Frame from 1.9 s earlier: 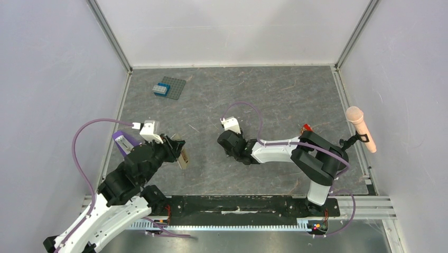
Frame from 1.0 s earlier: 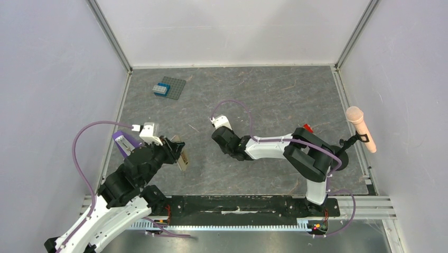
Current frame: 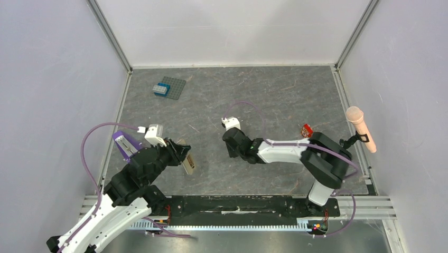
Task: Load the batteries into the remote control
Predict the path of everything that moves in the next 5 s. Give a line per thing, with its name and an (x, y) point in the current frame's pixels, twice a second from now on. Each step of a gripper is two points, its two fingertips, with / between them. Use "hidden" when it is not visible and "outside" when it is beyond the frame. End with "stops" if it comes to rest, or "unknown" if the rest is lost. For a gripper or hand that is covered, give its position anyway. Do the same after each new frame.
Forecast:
beige remote control: (186, 157) (209, 152) (219, 150) (219, 153) (218, 154) (217, 155) stops
blue battery: hidden (232, 140) (224, 153) (222, 154) (221, 157) (221, 158) (221, 159) hidden hidden (218, 161) (218, 161)
robot's left gripper: (186, 146)/(189, 145) (208, 141)/(210, 141) (217, 138)/(218, 138) (217, 141)/(218, 140) (217, 143)/(218, 142) (217, 143)/(218, 142) stops
robot's right gripper: (230, 148)/(231, 147) (232, 137)/(233, 136) (220, 146)/(221, 145) (218, 146)/(219, 145) (217, 148)/(218, 147) (217, 150)/(218, 148) (217, 151)/(220, 149) (214, 153)/(227, 143) (213, 154)/(226, 151) (215, 152)/(223, 147) (215, 155)/(221, 151)

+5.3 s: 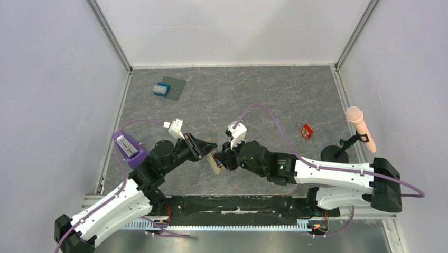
blue battery: (218, 161) (220, 165) (221, 167) (219, 165) (217, 160) (216, 160) (215, 157) hidden hidden (217, 155) (218, 151)
robot's left gripper: (214, 145)/(216, 144) (213, 145)/(215, 145) (212, 144)/(214, 144) (213, 145)/(215, 145) (214, 146)/(216, 145) (214, 145)/(216, 145) (214, 145)/(216, 145) (212, 145)/(214, 145) (212, 145)/(214, 145) (213, 144)/(215, 143) (213, 135)/(215, 135)
robot's right gripper: (216, 154)/(219, 153) (221, 150)/(222, 149) (220, 171)/(220, 169) (217, 163)/(218, 161) (217, 155)/(218, 154) (215, 156)/(216, 154) (214, 155)/(215, 154) (214, 156)/(215, 155) (212, 157)/(218, 151) (217, 147)/(233, 144) (223, 153)/(232, 163)

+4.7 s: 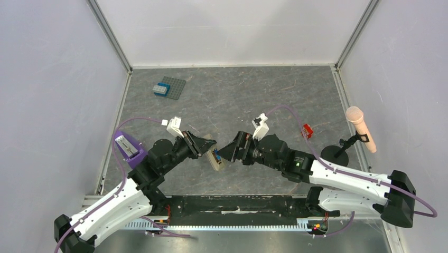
beige remote control: (213, 152) (216, 147) (218, 146) (219, 147) (220, 147) (221, 147) (220, 147) (220, 149) (220, 152) stops
robot's left gripper: (213, 141)/(215, 140) (213, 135)/(215, 134) (216, 134)/(218, 133) (218, 134)/(220, 134) (219, 135)/(221, 135) (221, 136)/(222, 137) (220, 136)/(221, 136) (220, 137)/(222, 136) (219, 140)/(220, 139) stops
robot's right gripper: (218, 151)/(231, 154) (223, 148)/(228, 160) (219, 144)/(223, 158) (220, 144)/(221, 156) (220, 143)/(221, 156) (219, 145)/(220, 156) (218, 146)/(218, 156) (217, 147)/(217, 156) stops

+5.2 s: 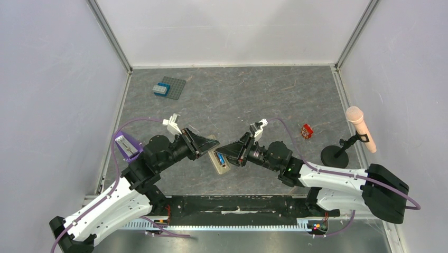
beige remote control: (217, 154) (217, 153) (213, 151) (210, 154) (211, 156) (213, 156) (212, 156) (205, 157) (195, 158) stops
blue battery: (221, 159) (220, 157) (217, 155) (213, 158) (214, 160) (215, 160) (215, 161) (208, 162) (199, 162) stops
robot's left gripper: (216, 142)/(217, 140) (214, 140)/(215, 138) (212, 139)/(213, 137) (209, 139)/(211, 139) (215, 144)/(216, 145) (217, 144)/(219, 145) (216, 143)/(218, 144) (207, 141)/(209, 141) (193, 147)/(196, 146) stops
robot's right gripper: (216, 151)/(217, 154) (218, 149)/(219, 150) (219, 148)/(223, 149) (222, 155)/(230, 149) (217, 165)/(222, 153) (215, 163)/(221, 154) (218, 161)/(223, 154) (221, 158)/(231, 149) (234, 154)/(242, 149) (237, 151)/(242, 148) (237, 150)/(238, 149)

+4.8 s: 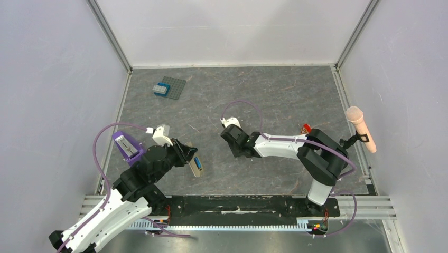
beige remote control: (193, 159) (193, 159) (195, 158) (211, 150) (237, 145) (254, 144) (256, 145) (257, 147) (257, 146) (257, 143) (258, 137)
blue battery: (198, 163) (198, 163) (199, 161) (215, 154) (239, 148) (255, 147) (257, 147) (258, 149) hidden hidden (259, 141)
blue battery: hidden hidden hidden (239, 145) (247, 146) (256, 146) (259, 147) (260, 148) hidden hidden (261, 140)
robot's left gripper: (193, 149)/(196, 148) (193, 149)/(196, 148) (194, 147)/(197, 147) (211, 140)/(213, 139) (240, 129)/(241, 129) (256, 132)/(257, 132) (258, 133)/(258, 133) (259, 136)/(260, 136) (259, 136)/(259, 135) (258, 133)/(258, 132) (256, 125)/(256, 123)
robot's right gripper: (236, 150)/(240, 148) (236, 150)/(239, 149) (235, 150)/(237, 149) (238, 145)/(239, 144) (243, 137)/(244, 136) (259, 151)/(260, 150) (261, 152)/(262, 151) (260, 152)/(261, 151) (258, 152)/(262, 151) (253, 144)/(265, 140) (259, 136)/(274, 134)

